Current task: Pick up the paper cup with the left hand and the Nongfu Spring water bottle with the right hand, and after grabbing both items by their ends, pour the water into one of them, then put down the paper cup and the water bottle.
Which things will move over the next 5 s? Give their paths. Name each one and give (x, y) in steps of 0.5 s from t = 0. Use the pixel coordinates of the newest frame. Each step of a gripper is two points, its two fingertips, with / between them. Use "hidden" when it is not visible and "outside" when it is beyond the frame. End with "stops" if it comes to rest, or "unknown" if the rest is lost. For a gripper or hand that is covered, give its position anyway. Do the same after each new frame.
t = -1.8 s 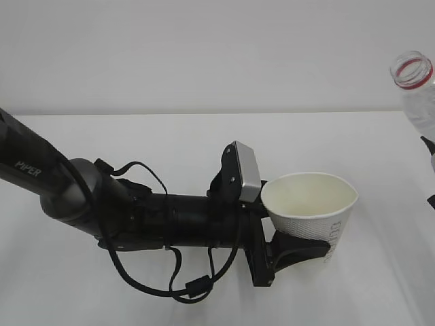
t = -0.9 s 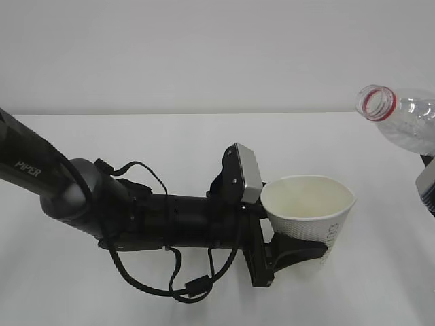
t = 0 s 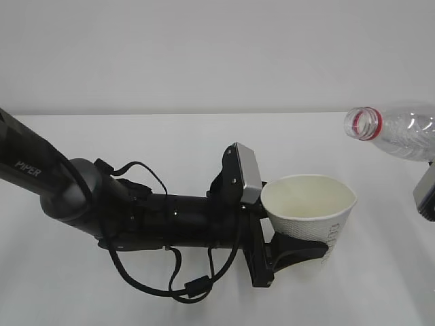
clear water bottle with red neck ring: (417, 134) (415, 136) (414, 138) (413, 140) (412, 140) (412, 141) stops
robot's left gripper: (308, 213)/(322, 246) (310, 215)/(323, 249) (311, 219)/(323, 254) stops

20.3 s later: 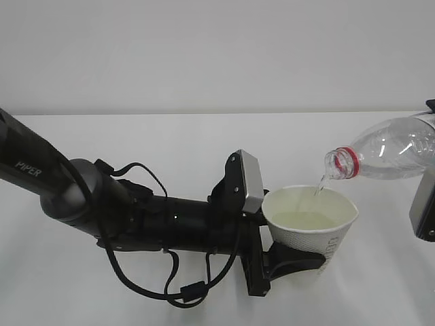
clear water bottle with red neck ring: (407, 148) (407, 148) (408, 147) (408, 147) (408, 146) (411, 140) (413, 136) (416, 132) (422, 123) (429, 120) (434, 131)
robot's right gripper: (423, 137)/(433, 105) (423, 137)/(434, 105) (424, 136)/outside (424, 136)/outside (424, 136)/outside (422, 137)/outside (422, 137)/outside (421, 136)/outside (418, 135)/outside (415, 133)/outside (413, 128)/outside

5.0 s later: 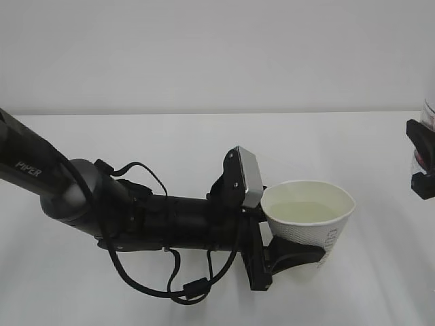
white paper cup: (307, 223) (307, 223) (307, 222) (307, 221) (307, 221) (307, 221) (306, 219) (305, 217) (305, 215) stops
clear water bottle with red neck ring: (434, 132) (432, 141) (428, 144) (422, 148) (417, 154) (418, 157) (421, 155) (420, 149) (413, 138) (406, 128) (400, 129)
robot's left gripper: (307, 217)/(320, 250) (307, 217)/(320, 250) (307, 217)/(320, 249) (306, 216)/(320, 249) (306, 216)/(320, 248) (306, 215)/(320, 248) (306, 214)/(320, 246) (305, 211)/(319, 242) (305, 209)/(319, 240) stops
robot's right gripper: (413, 127)/outside (413, 124)/outside (413, 125)/outside (394, 142)/(424, 140) (386, 158)/(415, 156) (390, 157)/(420, 156) (394, 155)/(424, 154) (392, 148)/(422, 147) (383, 142)/(411, 141) (371, 135)/(398, 134) (362, 141)/(388, 140)

